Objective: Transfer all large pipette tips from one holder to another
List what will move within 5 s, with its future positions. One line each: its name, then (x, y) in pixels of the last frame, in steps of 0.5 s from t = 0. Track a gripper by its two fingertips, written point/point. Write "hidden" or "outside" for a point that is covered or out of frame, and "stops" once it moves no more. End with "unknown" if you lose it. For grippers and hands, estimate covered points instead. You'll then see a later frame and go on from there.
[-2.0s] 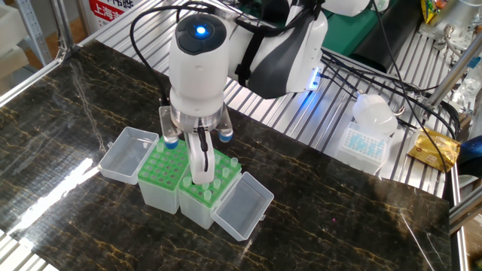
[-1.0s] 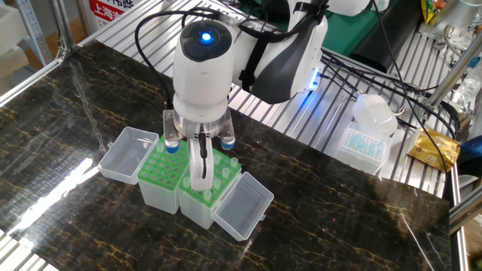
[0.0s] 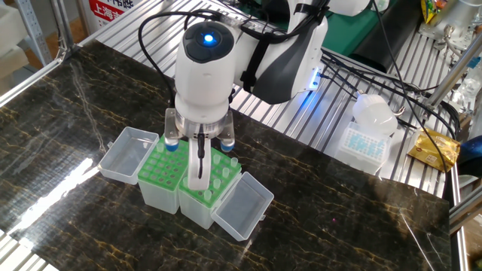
clear large pipette tip: hidden hidden hidden hidden hidden hidden hidden hidden (200, 172) (199, 165) (198, 157)
gripper: (196, 154)/(197, 187) (197, 154)/(197, 186) (197, 154)/(197, 186) (197, 154)/(197, 186) (197, 154)/(197, 186) (202, 168)/(202, 170) (205, 166)/(206, 169) (205, 164)/(206, 167) (205, 151)/(205, 153) (202, 140)/(203, 143) (202, 132)/(203, 134)

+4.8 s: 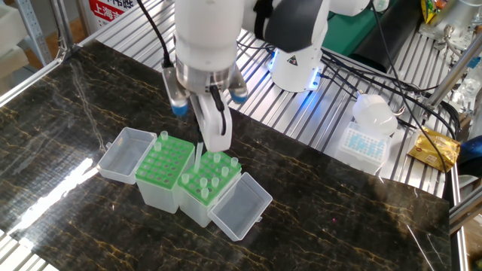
clear large pipette tip: (198, 159) (197, 154) (196, 150) (194, 146) (188, 144) (178, 143) (169, 143) (157, 144) (152, 144) (147, 143) (151, 141)
gripper: (202, 138)/(203, 140) (203, 130)/(203, 132) (200, 123)/(201, 126) (194, 121)/(195, 123) (187, 119)/(188, 122) (178, 117)/(179, 119) (172, 118)/(173, 120) (160, 119)/(162, 121) (150, 120)/(152, 122) (145, 120)/(147, 122) (148, 117)/(151, 119)

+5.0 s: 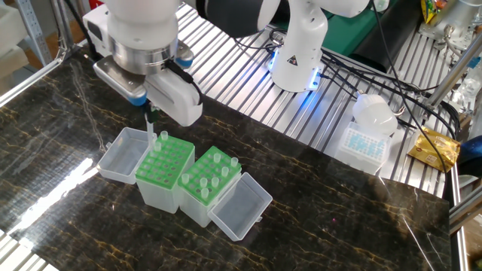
clear large pipette tip: (151, 141) (151, 146) (151, 150) (151, 155) (152, 160) (152, 165) stops
gripper: (148, 117)/(151, 119) (145, 119)/(147, 121) (146, 124)/(149, 126) (145, 127)/(147, 129) (145, 128)/(148, 130) (146, 135)/(148, 137) (146, 135)/(148, 137) (146, 135)/(148, 137) (132, 126)/(163, 148) (145, 125)/(171, 152) (159, 126)/(180, 156)

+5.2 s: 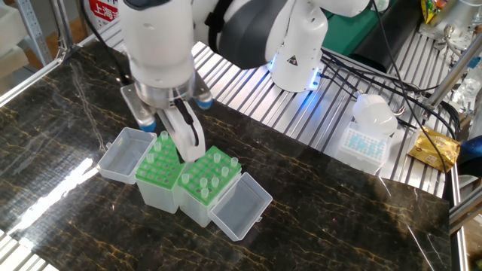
gripper: (164, 127)/(183, 158) (176, 133)/(189, 166) (179, 138)/(189, 171) (182, 148)/(187, 182) (183, 154)/(187, 187) (183, 154)/(187, 187) (183, 154)/(187, 187) (185, 172)/(185, 172) (185, 178)/(185, 178) (189, 177)/(189, 177) (189, 177)/(189, 177)

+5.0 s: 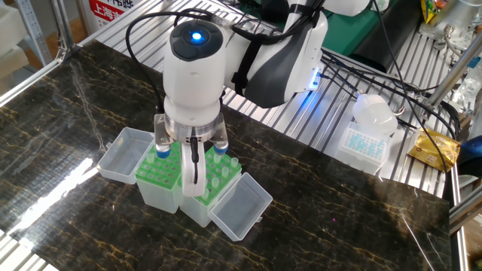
gripper: (189, 177)/(189, 177) (189, 177)/(189, 177) (189, 177)/(189, 177) (189, 177)/(189, 177) (189, 170)/(190, 184) (187, 163)/(191, 197) stops

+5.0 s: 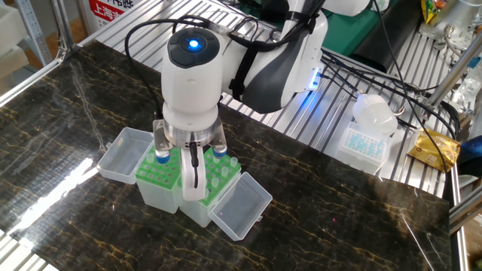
clear large pipette tip: hidden hidden hidden hidden (187, 174) (188, 169) (188, 162) (183, 159) (178, 156) (169, 157) (157, 158)
gripper: (187, 165)/(191, 198) (189, 179)/(189, 182) (190, 170)/(190, 173) (190, 160)/(190, 162) (192, 152)/(192, 154) (193, 145)/(194, 147) (192, 138)/(192, 141) (187, 135)/(188, 138) (179, 133)/(180, 135) (169, 132)/(170, 135) (158, 134)/(160, 137)

